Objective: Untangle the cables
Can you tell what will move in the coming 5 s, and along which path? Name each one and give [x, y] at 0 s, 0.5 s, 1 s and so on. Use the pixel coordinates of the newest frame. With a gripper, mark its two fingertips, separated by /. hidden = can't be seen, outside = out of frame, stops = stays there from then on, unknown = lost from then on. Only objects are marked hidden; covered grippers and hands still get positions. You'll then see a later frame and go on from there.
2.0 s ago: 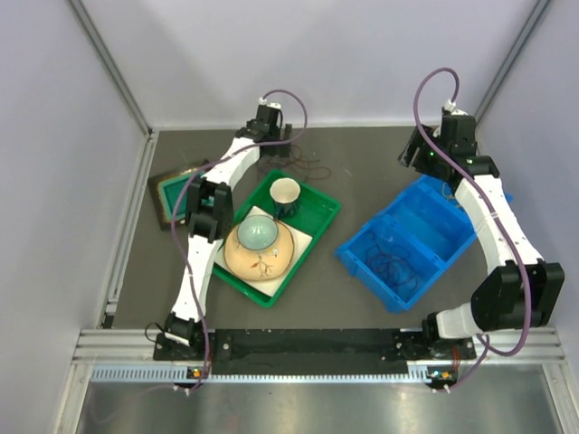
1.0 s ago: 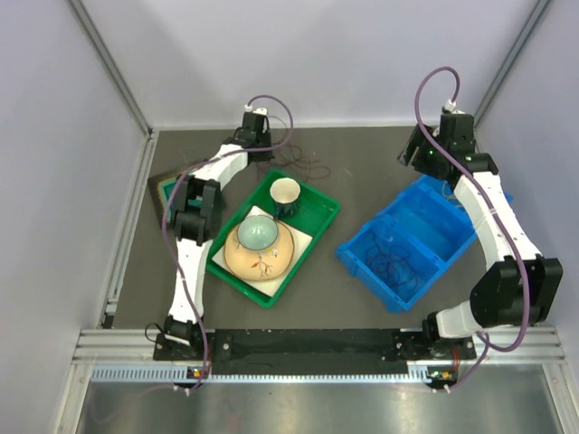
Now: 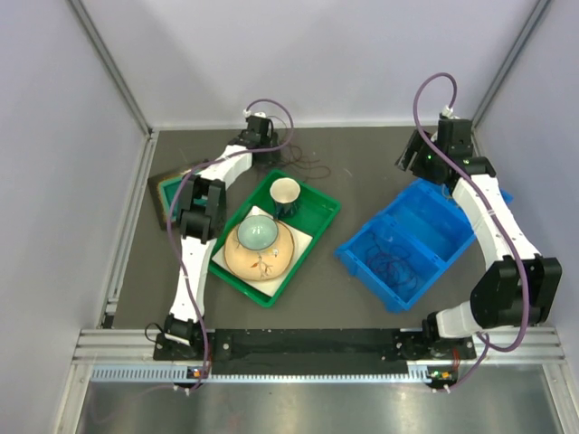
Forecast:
thin black cable: [284, 149] [287, 148] [304, 147] [336, 154] [336, 154] [336, 154] [333, 154] [364, 123] [357, 111] [367, 113] [361, 107]
thin brown cable: [299, 164] [302, 163] [319, 162] [341, 163] [342, 163] [342, 163] [341, 163] [348, 164] [351, 157] stops
thin purple cable: [288, 159] [291, 159] [310, 160] [337, 163] [337, 163] [337, 163] [337, 164] [338, 173] [349, 169] stops
robot's left gripper: [253, 163]/[275, 159] [265, 161]/[266, 161] [292, 154]/[292, 154] [328, 153]/[328, 153] [324, 145]/[324, 145] [322, 145]/[322, 145] [314, 150]/[321, 147] [287, 142]/[303, 133] [291, 144]/[306, 135] [297, 137]/[314, 135] [326, 131]/[342, 145]
robot's right gripper: [398, 164]/[419, 173] [397, 164]/[418, 173] [394, 164]/[415, 173] [369, 161]/[388, 170] [360, 152]/[377, 155] [353, 163]/[370, 160] [364, 158]/[364, 158] [383, 76]/[383, 76] [389, 65]/[389, 65] [386, 61]/[386, 61] [384, 56]/[384, 56]

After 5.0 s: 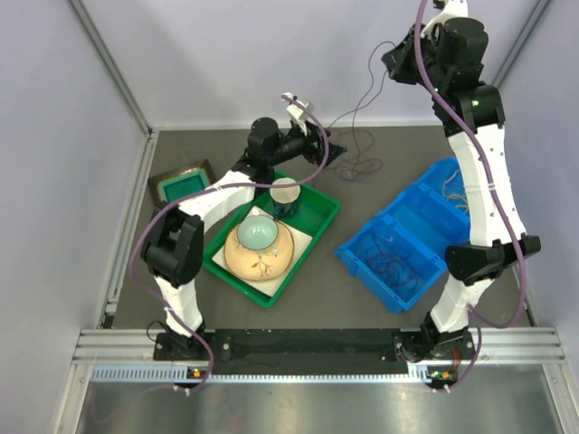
thin black cable: [360, 107] [356, 112] [355, 113] [349, 135] [334, 123] [332, 111] [331, 106] [327, 95] [324, 91] stops
robot's left gripper: [329, 132]/[345, 146] [327, 125]/[346, 141] [344, 127]/[358, 138] [346, 126]/[346, 126] [332, 109]/[332, 109] [333, 94]/[333, 94] [334, 94]/[334, 94] [326, 86]/[326, 86] [323, 86]/[323, 86] [329, 89]/[329, 89] [331, 85]/[331, 85]
robot's right gripper: [384, 57]/[384, 57] [374, 67]/[374, 67] [371, 68]/[371, 68] [365, 85]/[395, 94] [368, 142]/[394, 150] [335, 144]/[362, 142] [327, 147]/[340, 147] [347, 121]/[347, 121] [372, 106]/[373, 106] [343, 136]/[367, 134] [327, 143]/[338, 140]

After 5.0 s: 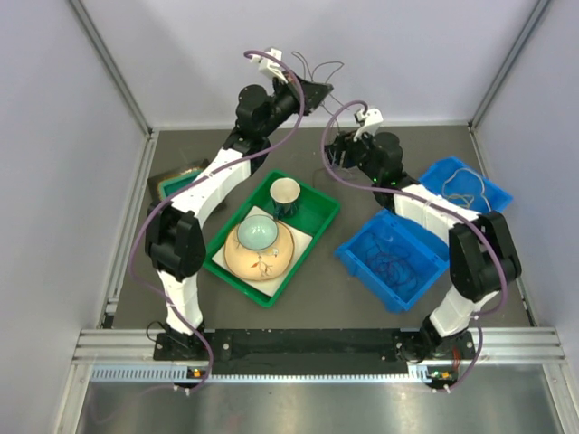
thin black cable: [323, 88] [327, 87] [367, 127] [403, 169] [422, 210] [423, 221] [421, 223] stops
robot's left gripper: [331, 85]/[331, 85] [330, 84]/[330, 84] [361, 124]/[361, 124] [408, 174]/[408, 174] [419, 212]/[419, 212] [415, 217]/[428, 225] [405, 205]/[423, 218] [380, 178]/[402, 185] [333, 159]/[358, 162] [297, 158]/[322, 157] [274, 146]/[299, 142]
robot's right gripper: [325, 145]/[341, 141] [349, 126]/[349, 126] [411, 136]/[411, 136] [430, 175]/[430, 175] [443, 197]/[443, 197] [439, 211]/[439, 211] [447, 213]/[447, 213] [443, 213]/[454, 222] [436, 186]/[461, 202] [375, 155]/[401, 157] [361, 162]/[386, 158]

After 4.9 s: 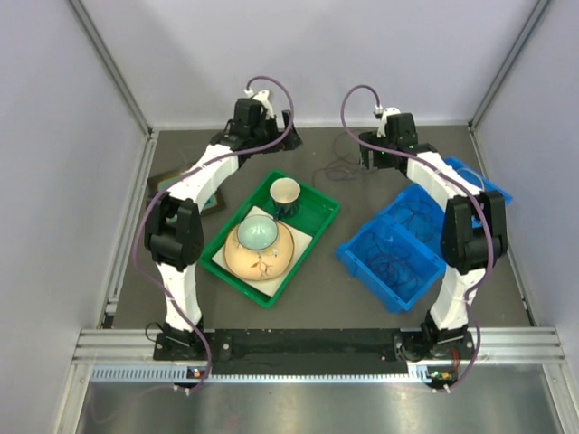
thin brown cable: [351, 157] [351, 157] [351, 157] [351, 157] [349, 157] [351, 156] [359, 144] [408, 110] [460, 83] [447, 139] [432, 220]
robot's left gripper: [275, 146]/[300, 142] [257, 159]/[281, 155] [257, 162]/[281, 157] [256, 162]/[281, 157] [256, 166]/[281, 162] [257, 169]/[281, 163] [265, 171]/[288, 165] [274, 173]/[296, 167] [276, 174]/[299, 168] stops
robot's right gripper: [361, 163]/[386, 159] [369, 153]/[394, 153] [372, 158]/[395, 154] [353, 172]/[369, 161] [358, 173]/[369, 165] [365, 175]/[365, 175] [377, 132]/[377, 132] [437, 75]/[437, 75] [485, 64]/[485, 64] [466, 110]/[466, 110] [444, 201]/[444, 201]

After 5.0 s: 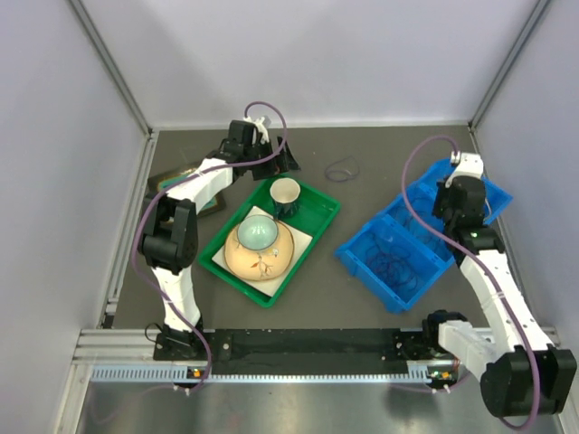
thin purple cable: [341, 170] [341, 170] [341, 170] [341, 170] [341, 170] [340, 170] [374, 91] [395, 172] [385, 245] [384, 259] [384, 259]
robot's left gripper: [278, 175]/[300, 169] [281, 175]/[303, 169] [302, 166]/[325, 163] [273, 172]/[298, 168] [273, 169]/[297, 165] [275, 170]/[299, 166] [276, 173]/[300, 168] [275, 169]/[299, 164] [273, 175]/[297, 170] [269, 175]/[294, 170] [227, 168]/[258, 162]
robot's right gripper: [445, 197]/[445, 197] [428, 207]/[450, 211] [399, 142]/[428, 148] [350, 173]/[374, 171] [337, 170]/[358, 164] [348, 173]/[348, 173] [382, 99]/[382, 99] [406, 149]/[406, 149] [391, 227]/[391, 227] [384, 224]/[415, 226] [430, 193]/[471, 199]

